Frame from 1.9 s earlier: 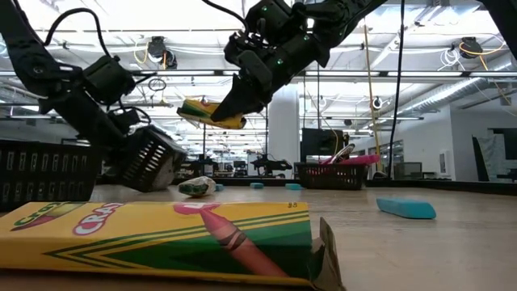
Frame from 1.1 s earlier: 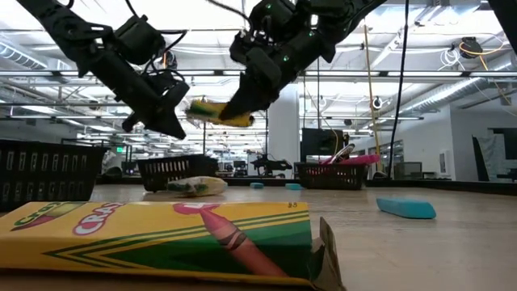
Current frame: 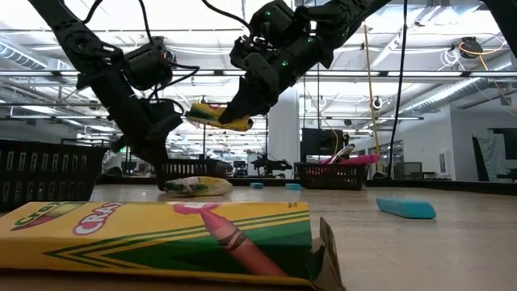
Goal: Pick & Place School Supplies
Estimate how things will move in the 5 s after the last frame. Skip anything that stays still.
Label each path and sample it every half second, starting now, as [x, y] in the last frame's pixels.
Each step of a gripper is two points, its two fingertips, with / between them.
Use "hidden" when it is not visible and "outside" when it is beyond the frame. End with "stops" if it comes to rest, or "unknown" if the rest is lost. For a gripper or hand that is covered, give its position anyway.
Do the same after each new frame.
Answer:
yellow and green crayon box: [219, 117] [219, 120] [220, 122] [222, 123] [223, 125] [221, 123] [217, 119] [217, 119] [216, 122] [206, 135] [197, 137]
robot's left gripper: [170, 171]/[170, 171] [186, 133]/[186, 133] [203, 117]/[204, 116] [199, 117]/[202, 109] [198, 110]/[200, 96] [213, 126]/[217, 112] [215, 125]/[219, 112] [218, 117]/[218, 115] [217, 118]/[217, 117] [205, 138]/[205, 137] [200, 136]/[201, 135]
robot's right gripper: [222, 120]/[222, 120] [226, 124]/[226, 124] [223, 123]/[223, 124] [226, 127]/[226, 127] [225, 125]/[225, 125] [220, 119]/[221, 120] [219, 116]/[220, 117] [219, 117]/[220, 117] [219, 116]/[220, 117] [220, 118]/[223, 122] [225, 105]/[227, 110]

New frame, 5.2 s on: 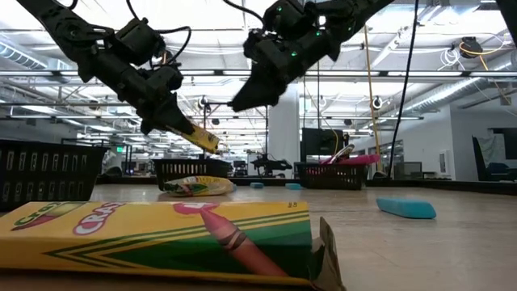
yellow and green crayon box: [194, 134] [190, 144] [186, 153] [182, 158] [180, 161] [161, 161] [152, 162] stops
black plastic basket: [192, 175] [192, 175] [192, 175] [192, 175] [192, 175] [177, 175] [170, 175] stops
robot's left gripper: [193, 134]/[193, 133] [190, 148]/[191, 147] [195, 158]/[198, 153] [197, 147]/[202, 140] [201, 110]/[204, 102] [203, 105]/[205, 96] [203, 105]/[204, 96] [193, 121]/[195, 112] [208, 141]/[211, 131] [208, 164]/[218, 157] [200, 189]/[212, 185]
robot's right gripper: [231, 100]/[233, 105] [235, 91]/[235, 98] [234, 88]/[233, 95] [237, 100]/[237, 105] [243, 149]/[243, 149] [206, 160]/[206, 160] [212, 168]/[212, 168] [246, 99]/[246, 99] [317, 70]/[312, 76] [333, 69]/[316, 84] [336, 75]/[320, 88]

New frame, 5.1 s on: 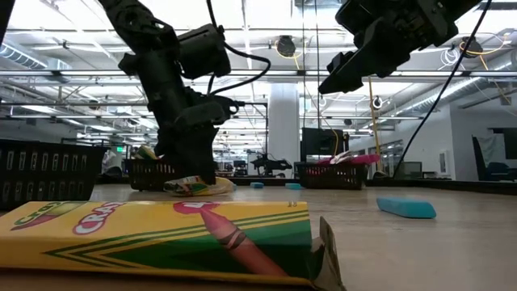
crumpled crayon box: [200, 187] [207, 184] [212, 154] [202, 156] [191, 158] [181, 160] [179, 165] [178, 168] [178, 168] hidden hidden
robot's left gripper: [201, 188]/[212, 185] [212, 184]/[213, 183] [216, 152]/[217, 152] [195, 130]/[196, 130] [180, 155]/[181, 155] [182, 157]/[189, 156] [189, 134]/[199, 130] [161, 91]/[147, 72] [161, 153]/[132, 130] [180, 126]/[112, 74] [173, 180]/[57, 135]
robot's right gripper: [336, 75]/[320, 88] [336, 76]/[320, 88] [337, 77]/[321, 90] [340, 78]/[324, 92] [341, 76]/[325, 90] [341, 75]/[325, 90] [341, 75]/[325, 90] [341, 76]/[325, 91] [353, 73]/[334, 90] [364, 76]/[343, 92] [358, 77]/[341, 89]

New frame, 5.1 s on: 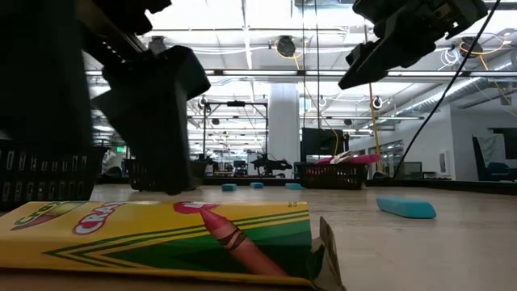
yellow crayon box with open flap: [162, 242] [162, 242] [174, 237] [207, 228] [221, 185] [219, 120] [199, 128] [181, 142] [176, 160] [176, 164] [175, 164]
robot's left gripper: [185, 177]/[92, 144] [177, 226]/[76, 226] [180, 237]/[134, 245] [183, 238]/[170, 240] [217, 166]/[215, 166] [214, 123]/[213, 123] [200, 125]/[200, 124] [173, 147]/[174, 147] [177, 170]/[178, 169] [180, 167]/[186, 164] [186, 135]/[193, 132]
robot's right gripper: [358, 74]/[341, 86] [360, 74]/[344, 86] [361, 75]/[344, 87] [361, 75]/[344, 87] [361, 75]/[345, 87] [369, 90]/[351, 101] [372, 82]/[350, 94] [367, 74]/[346, 87] [367, 74]/[346, 87] [366, 73]/[345, 86] [360, 69]/[341, 81]

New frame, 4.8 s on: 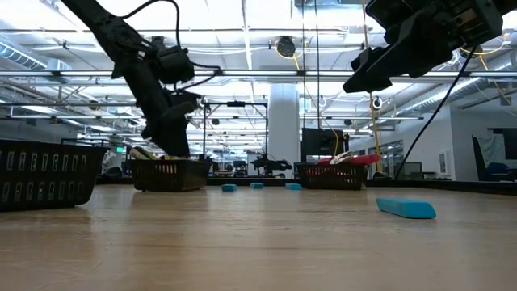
robot's left gripper: [181, 161]/[188, 158] [194, 68]/[197, 59] [184, 65]/[180, 53] [181, 75]/[179, 65] [182, 70]/[180, 59] stops
robot's right gripper: [366, 73]/[345, 86] [342, 50]/[325, 64] [277, 88]/[268, 97] [262, 130]/[267, 133] [262, 158]/[271, 155] [278, 167]/[288, 167] [274, 167]/[283, 168] [268, 158]/[276, 158] [278, 168]/[286, 166] [279, 168]/[288, 168] [296, 174]/[304, 172]

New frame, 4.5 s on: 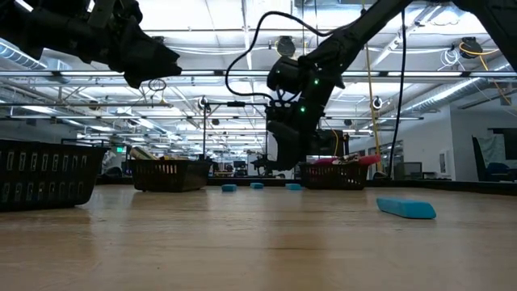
robot's right gripper: [279, 168]/[288, 168] [296, 174]/[304, 172] [284, 169]/[292, 172] [286, 182]/[296, 183] [285, 181]/[295, 181] [288, 180]/[298, 180] [286, 186]/[295, 186] [290, 190]/[294, 189] [282, 189]/[282, 189] [273, 177]/[276, 176] [285, 179]/[294, 177]

